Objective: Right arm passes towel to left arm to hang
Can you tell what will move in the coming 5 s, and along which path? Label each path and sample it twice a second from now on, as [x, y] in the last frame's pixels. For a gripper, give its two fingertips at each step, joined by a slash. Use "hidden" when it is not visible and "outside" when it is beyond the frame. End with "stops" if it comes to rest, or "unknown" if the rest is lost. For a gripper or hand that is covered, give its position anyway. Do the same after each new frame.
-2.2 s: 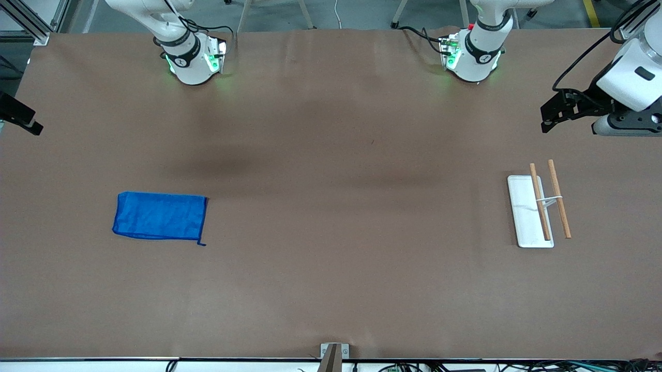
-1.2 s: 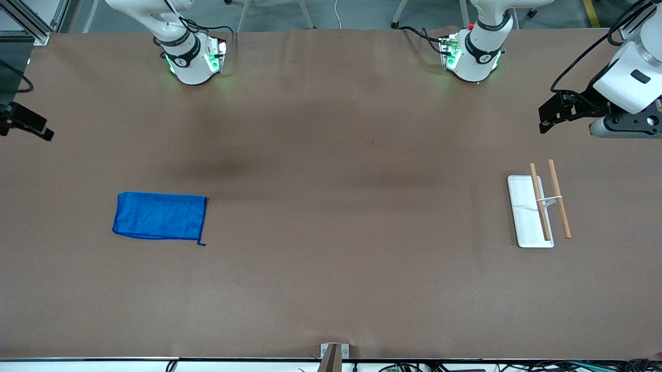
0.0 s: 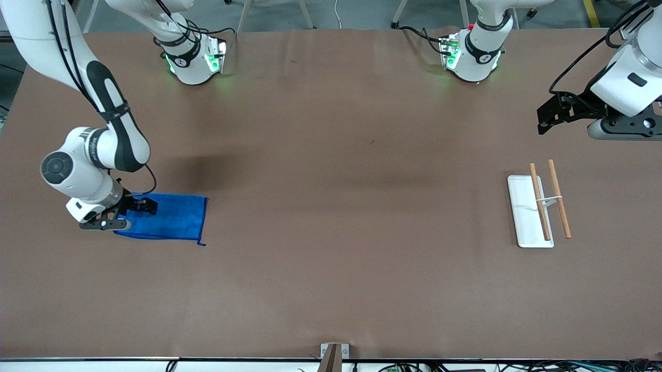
blue towel: [160, 216] [160, 216] [160, 217] [160, 217] [177, 209] [210, 193] [252, 174] [325, 146] [370, 127] [385, 117] [392, 109]
robot's left gripper: [542, 130]/[586, 132] [542, 130]/[586, 132] [542, 130]/[586, 132] [541, 131]/[586, 132] [541, 131]/[585, 132] [538, 130]/[583, 132] [538, 130]/[583, 132] [537, 129]/[582, 134] [523, 114]/[557, 129] [486, 101]/[500, 119] [456, 101]/[456, 118]
robot's right gripper: [125, 213]/[153, 212] [135, 215]/[161, 214] [139, 214]/[163, 213] [148, 215]/[154, 215] [140, 209]/[144, 209] [161, 191]/[164, 191] [246, 170]/[248, 168] [324, 138]/[326, 136] [370, 118]/[369, 115] [388, 106]/[387, 103] [399, 97]/[398, 94]

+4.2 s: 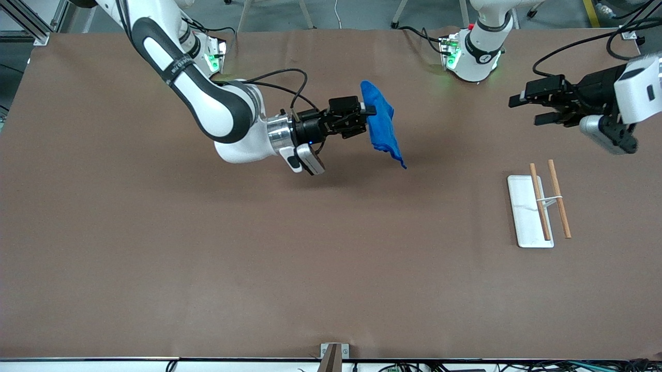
blue towel: [381, 122] [388, 114] [395, 106] [402, 100] [404, 100] [406, 101] [410, 123] [447, 151] [495, 169] [526, 178] [558, 186]
robot's left gripper: [512, 104]/[536, 121] [469, 99]/[476, 117] [445, 106]/[441, 122] [416, 113]/[408, 128] [412, 114]/[405, 125] [415, 121]/[415, 121] [421, 124]/[421, 124] [454, 136]/[454, 136] [515, 155]/[515, 156] [569, 163]/[569, 163] [610, 179]/[611, 179]
robot's right gripper: [381, 111]/[380, 108] [393, 101]/[392, 98] [402, 92]/[401, 89] [407, 87]/[406, 83] [408, 86]/[407, 82] [409, 85]/[408, 82] [404, 115]/[402, 101] [348, 175]/[353, 157] [257, 223]/[272, 207] [151, 232]/[178, 223] [82, 203]/[117, 202]

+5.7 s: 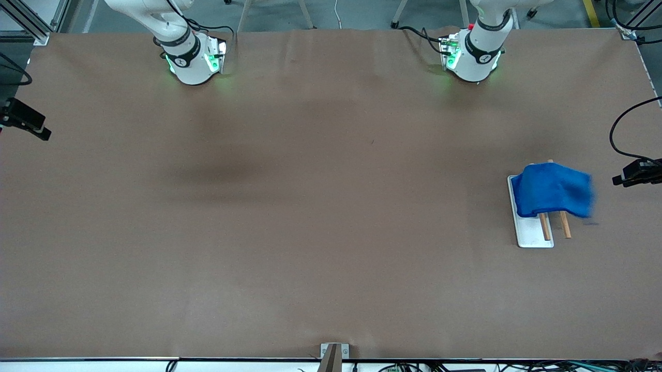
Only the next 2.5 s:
robot's left gripper: [614, 183]/[622, 184] [616, 184]/[648, 191] [582, 171]/[623, 179] [554, 129]/[602, 132] [566, 126]/[613, 128] [565, 129]/[609, 130]

